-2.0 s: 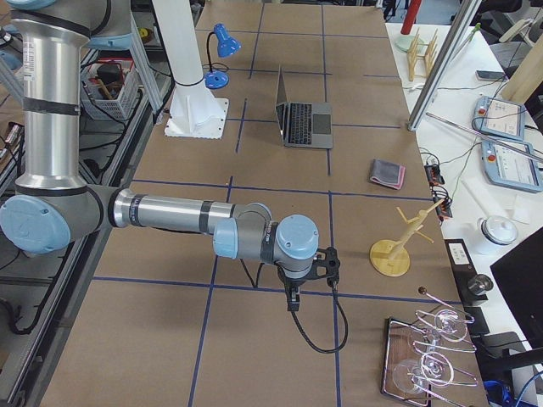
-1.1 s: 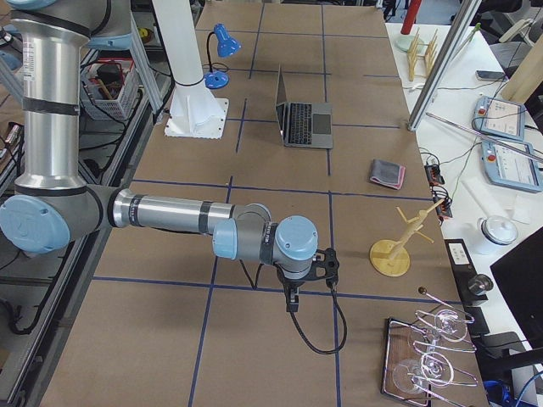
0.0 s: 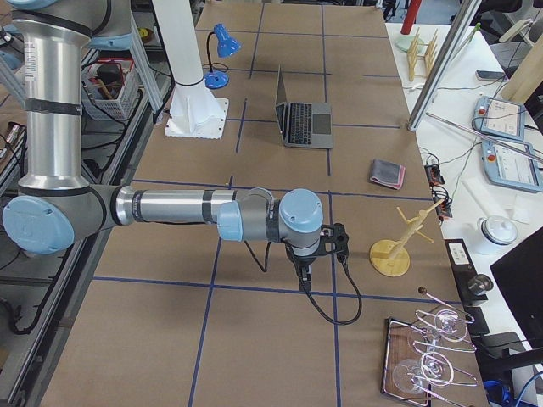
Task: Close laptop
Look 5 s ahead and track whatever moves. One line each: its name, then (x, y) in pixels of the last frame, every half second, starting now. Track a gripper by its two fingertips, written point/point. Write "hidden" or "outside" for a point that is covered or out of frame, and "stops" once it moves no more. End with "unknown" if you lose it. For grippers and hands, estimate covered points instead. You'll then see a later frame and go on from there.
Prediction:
robot's left gripper: outside outside/(312, 6) (307, 13)/(306, 19) (297, 36)/(296, 39) (287, 53)/(287, 55) (284, 56)/(282, 57) (277, 63)/(275, 63) (268, 73)/(268, 73) (261, 78)/(261, 78) stops
robot's right gripper: (301, 253)/(304, 285) (305, 237)/(309, 268) (301, 205)/(301, 234) (287, 189)/(284, 218) (283, 173)/(281, 200) (273, 152)/(272, 176) (259, 144)/(260, 157) (253, 143)/(253, 143) (250, 138)/(250, 138) (257, 124)/(257, 124) (261, 121)/(261, 121)

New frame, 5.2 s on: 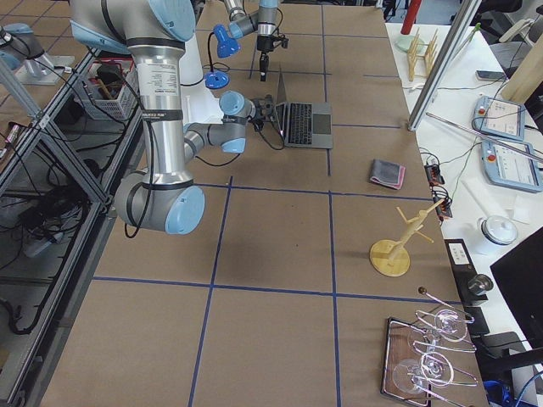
robot's left gripper: (264, 82)/(264, 82) (273, 79)/(273, 79) (281, 78)/(281, 78) (288, 80)/(288, 80) (293, 80)/(293, 80) (295, 82)/(295, 82) (302, 87)/(302, 87) (308, 90)/(308, 90) (312, 94)/(312, 94) (317, 100)/(317, 100) (321, 101)/(321, 101)
robot's right gripper: (263, 119)/(263, 119) (266, 118)/(266, 118) (272, 114)/(272, 114) (281, 108)/(281, 108) (291, 107)/(291, 107) (302, 109)/(302, 109) (307, 113)/(307, 113) (310, 116)/(310, 116) (316, 120)/(316, 120) (320, 126)/(320, 126) (323, 127)/(323, 127)

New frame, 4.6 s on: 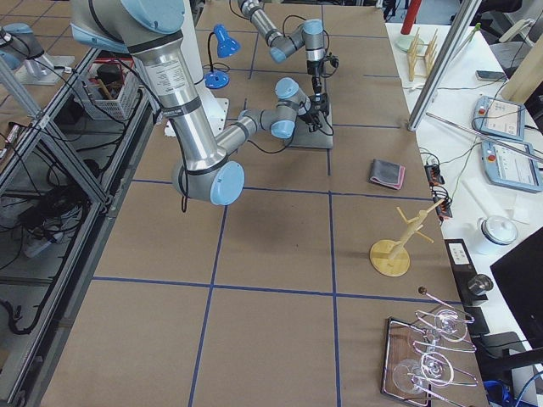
robot's left gripper: (318, 101)/(319, 101) (321, 101)/(321, 101) (322, 102)/(322, 102) (321, 103)/(321, 103) (325, 98)/(325, 99) (333, 70)/(338, 74) (333, 39)/(336, 45) (322, 11)/(321, 19) outside/(303, 5) outside outside
robot's right gripper: (320, 127)/(320, 127) (324, 125)/(324, 125) (326, 122)/(326, 122) (329, 121)/(329, 121) (333, 120)/(333, 123) (337, 118)/(336, 135) (325, 146)/(329, 164) (311, 191)/(316, 215) (306, 222)/(308, 249) (297, 252)/(299, 281) (291, 264)/(291, 294)

